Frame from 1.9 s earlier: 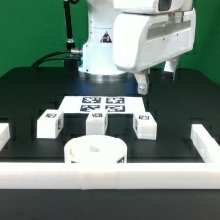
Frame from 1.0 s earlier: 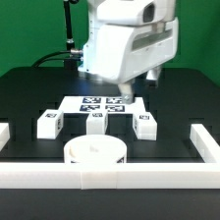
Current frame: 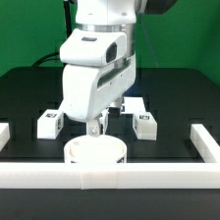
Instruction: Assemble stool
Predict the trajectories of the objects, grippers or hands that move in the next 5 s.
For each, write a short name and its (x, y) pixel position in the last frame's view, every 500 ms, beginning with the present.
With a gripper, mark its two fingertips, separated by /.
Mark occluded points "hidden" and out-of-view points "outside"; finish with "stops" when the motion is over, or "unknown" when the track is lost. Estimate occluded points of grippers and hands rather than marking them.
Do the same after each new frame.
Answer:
round white stool seat: (96, 153) (96, 153) (98, 153) (100, 152) (98, 153) (128, 153) (164, 153) (173, 153) stops
gripper: (97, 132)/(113, 117) (96, 145)/(109, 129) (101, 151)/(113, 135) (105, 146)/(109, 140) (107, 143)/(107, 143) (128, 143)/(129, 142) (169, 143)/(170, 143) (181, 143)/(181, 142) (175, 139)/(179, 132) (156, 121)/(168, 109) (135, 120)/(152, 109)

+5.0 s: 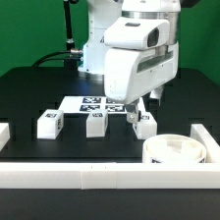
white tagged stool leg: (145, 125) (145, 125) (145, 125) (145, 125) (145, 125) (145, 125) hidden hidden (155, 90) (157, 91) (161, 94)
gripper: (135, 120)/(152, 109) (127, 118)/(160, 112) (130, 118)/(166, 115) (130, 116)/(165, 113) (130, 119)/(164, 115) (130, 126)/(163, 122) (134, 132)/(161, 129) (140, 130)/(156, 127) (145, 97)/(162, 94) (146, 103)/(164, 100) (153, 94)/(173, 91)

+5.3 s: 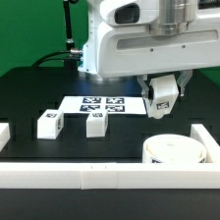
round white stool seat: (175, 153) (175, 153) (175, 153) (175, 153) (175, 153) (172, 151) (170, 151) stops
white tagged stool leg: (162, 96) (163, 103) (167, 113) (173, 119) (179, 124) (177, 128) (176, 132) stops
gripper: (152, 98)/(172, 96) (150, 97)/(171, 96) (165, 107)/(183, 106) (167, 110)/(185, 110) (174, 117)/(192, 117) (173, 123)/(190, 122) (170, 126)/(187, 125) (161, 120)/(194, 119) (165, 96)/(201, 95) (167, 102)/(201, 98) (177, 102)/(209, 93)

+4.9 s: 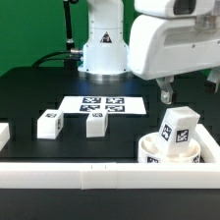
round white stool seat: (169, 151) (169, 151) (169, 151) (169, 151) (169, 151) (169, 150) (167, 150) (163, 150) (163, 150) (171, 150) (175, 150)
white tagged stool leg: (177, 132) (177, 132) (177, 132) (177, 132) (177, 132) (176, 131) (174, 132) (171, 132) stops
gripper: (174, 101)/(207, 92) (182, 108)/(201, 95) (189, 112)/(185, 96) (191, 119)/(169, 101) (182, 125)/(160, 106) (174, 121)/(163, 111) (166, 120)/(161, 110) (161, 119)/(166, 111) (155, 117)/(173, 113) (160, 115)/(183, 116) (167, 114)/(187, 118)

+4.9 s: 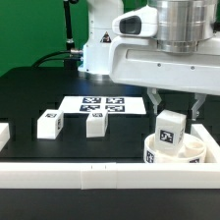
white tagged stool leg: (170, 133) (172, 133) (179, 132) (180, 132) (181, 132) (181, 132) (181, 132) (181, 132) (181, 132) (179, 133) (178, 133)
gripper: (165, 114)/(187, 117) (176, 115)/(189, 120) (187, 113)/(192, 120) (183, 95)/(207, 102) (177, 96)/(218, 95) (180, 100)/outside (178, 105)/(208, 96) (175, 111)/(189, 100) (188, 116)/(189, 105) (183, 124)/(185, 111) (181, 122)/(183, 115)

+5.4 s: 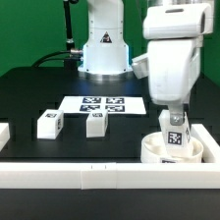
round white stool seat: (172, 150) (175, 150) (176, 152) stops
white tagged stool leg: (176, 134) (182, 134) (193, 136) (199, 137) (201, 138) stops
gripper: (178, 122)/(181, 115) (175, 121)/(191, 116) (184, 119)/(207, 117) (189, 118)/(211, 118) (199, 117)/(210, 119) (203, 116)/(209, 119) (196, 109)/outside (191, 116)/outside (195, 118)/outside (199, 122)/outside (209, 133)/(208, 119)

